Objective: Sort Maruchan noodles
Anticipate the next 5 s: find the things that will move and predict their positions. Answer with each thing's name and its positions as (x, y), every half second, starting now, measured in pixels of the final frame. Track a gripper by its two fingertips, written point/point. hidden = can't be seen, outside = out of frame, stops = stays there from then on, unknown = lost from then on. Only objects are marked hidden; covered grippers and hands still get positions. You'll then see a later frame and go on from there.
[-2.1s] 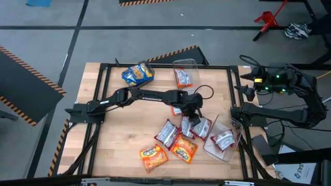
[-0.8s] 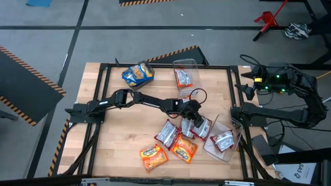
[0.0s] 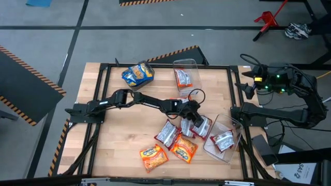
dark red noodle packet: (201, 127) (204, 118) (216, 116) (220, 118) (221, 125) (221, 129) (220, 131) stops
robot's left gripper: (202, 118)/(202, 118) (207, 113)/(207, 113) (219, 111)/(219, 111) (222, 115)/(222, 115) (223, 122)/(223, 122) (223, 124)/(223, 125) (225, 124)/(226, 129) (207, 118)/(209, 123) (177, 129)/(179, 134) (158, 128)/(162, 132) (156, 131)/(159, 134)

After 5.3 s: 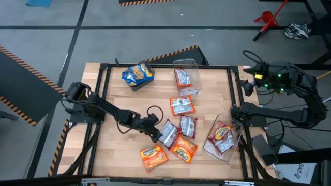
dark red noodle packet: (168, 134) (169, 135) (170, 135) (174, 136) (181, 136) (199, 130) (210, 130) (214, 134) (217, 138) stops
robot's left gripper: (159, 131)/(162, 135) (161, 133)/(166, 137) (164, 136)/(168, 139) (171, 138)/(171, 138) (180, 138)/(180, 138) (197, 128)/(197, 128) (212, 131)/(212, 131) (212, 136)/(212, 136) (216, 139)/(216, 139) (219, 140)/(219, 140) (218, 140)/(219, 142)
robot's right gripper: (235, 79)/(242, 71) (235, 79)/(242, 71) (235, 78)/(243, 70) (235, 78)/(244, 70) (235, 78)/(244, 70) (235, 78)/(244, 70) (236, 79)/(244, 71) (231, 85)/(238, 76) stops

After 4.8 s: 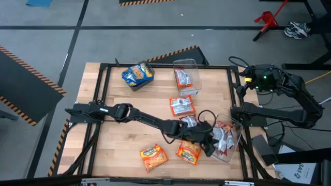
dark red noodle packet: (218, 140) (216, 141) (214, 141) (213, 140) (213, 139) (213, 138) (214, 139) (214, 140) (213, 142) stops
robot's left gripper: (218, 140)/(218, 141) (220, 139)/(222, 143) (222, 138)/(223, 142) (225, 141)/(226, 144) (218, 148)/(215, 153) (212, 140)/(210, 147) (212, 140)/(210, 146) (212, 139)/(211, 145) (212, 137)/(210, 143) (211, 139)/(210, 145) (200, 122)/(201, 127)
robot's right gripper: (230, 83)/(237, 74) (230, 83)/(237, 74) (229, 82)/(237, 74) (228, 86)/(234, 77) (219, 98)/(221, 89) (208, 113)/(207, 102) (208, 126)/(205, 114) (217, 132)/(213, 119) (201, 132)/(198, 119) (217, 137)/(212, 125) (227, 140)/(223, 127)

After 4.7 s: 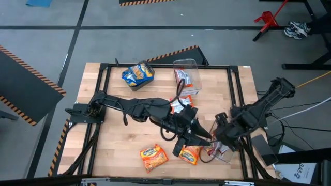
orange and yellow noodle packet: (154, 158) (154, 158) (154, 158) (154, 158) (154, 158) (154, 158) (154, 158) (154, 158) (153, 160) (153, 161) (160, 146)
robot's left gripper: (211, 138)/(210, 144) (194, 114)/(196, 119) (194, 120)/(195, 125) (168, 137)/(169, 140) (158, 144)/(159, 148) (156, 142)/(156, 149) (157, 137)/(158, 145) (159, 143)/(160, 150) (156, 148)/(157, 154) (155, 150)/(156, 153) (159, 146)/(159, 146)
robot's right gripper: (224, 142)/(218, 129) (229, 137)/(228, 123) (230, 136)/(231, 123) (227, 133)/(229, 120) (225, 132)/(228, 119) stops

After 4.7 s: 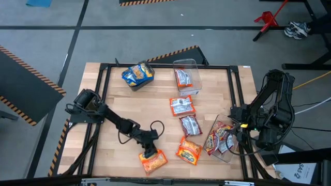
orange and yellow noodle packet: (153, 161) (164, 136) (176, 111) (185, 89) (187, 76) (187, 80) stops
robot's left gripper: (156, 150)/(156, 152) (163, 141)/(163, 141) (178, 114)/(178, 114) (186, 78)/(186, 78) (189, 70)/(189, 70) (193, 75)/(193, 75) (191, 75)/(193, 75) (187, 63)/(189, 63) (179, 50)/(179, 51) (164, 55)/(164, 58) (158, 58)/(158, 61)
robot's right gripper: (225, 130)/(228, 117) (225, 129)/(228, 117) (225, 128)/(227, 116) (224, 127)/(227, 115) (223, 125)/(227, 113) (223, 126)/(227, 113) (223, 125)/(227, 113) (220, 117)/(225, 105) (211, 86)/(222, 78) (188, 81)/(196, 73) (181, 86)/(187, 79)

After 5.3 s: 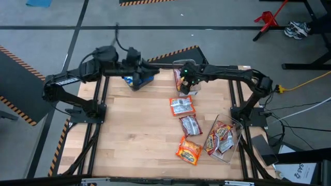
orange noodle packet with white label: (182, 105) (182, 105) (182, 105) (182, 105) (183, 107) (184, 111) (183, 113) (181, 105) (180, 90) (180, 75) (181, 68)
robot's left gripper: (159, 68)/(159, 71) (161, 95)/(162, 98) (170, 100)/(172, 107) (173, 94)/(175, 103) (175, 100)/(177, 107) (174, 112)/(175, 116) (174, 115)/(175, 115) (178, 106)/(179, 106) (179, 89)/(180, 89) (178, 73)/(179, 73) (181, 62)/(181, 62)
robot's right gripper: (182, 87)/(187, 79) (196, 79)/(203, 70) (211, 77)/(217, 69) (213, 80)/(220, 72) (213, 82)/(218, 73) (213, 83)/(218, 73) (213, 82)/(218, 73) (213, 82)/(218, 73) (213, 81)/(218, 72) (212, 79)/(217, 69) (211, 77)/(217, 67)

